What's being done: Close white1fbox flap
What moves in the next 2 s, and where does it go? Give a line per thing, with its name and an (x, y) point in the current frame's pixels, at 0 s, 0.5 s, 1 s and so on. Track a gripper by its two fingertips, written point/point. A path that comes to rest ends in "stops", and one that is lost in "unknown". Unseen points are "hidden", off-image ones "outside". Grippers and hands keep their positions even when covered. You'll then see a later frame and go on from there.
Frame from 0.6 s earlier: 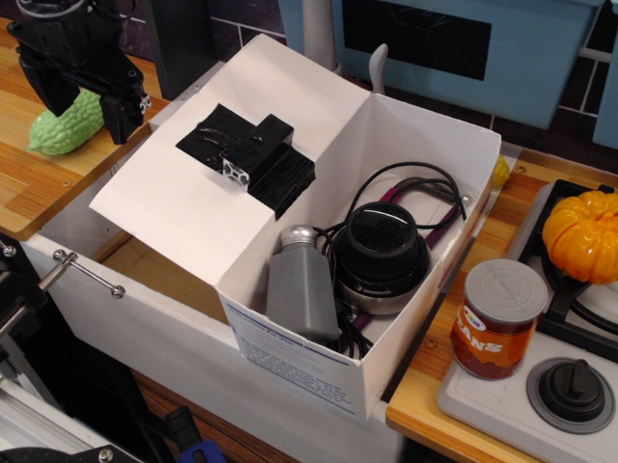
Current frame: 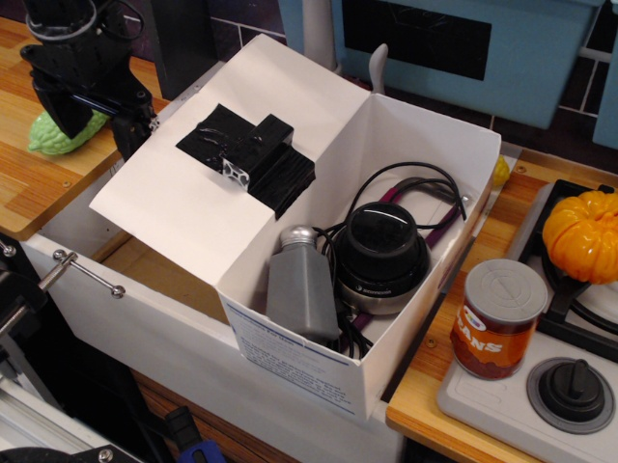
white cardboard box flap: (234, 158) (242, 145) (276, 134) (337, 163) (358, 211)
black robot gripper: (71, 137)/(132, 165) (98, 113)/(155, 136) (160, 79)/(223, 109) (262, 120)/(347, 159) (329, 217)/(414, 249)

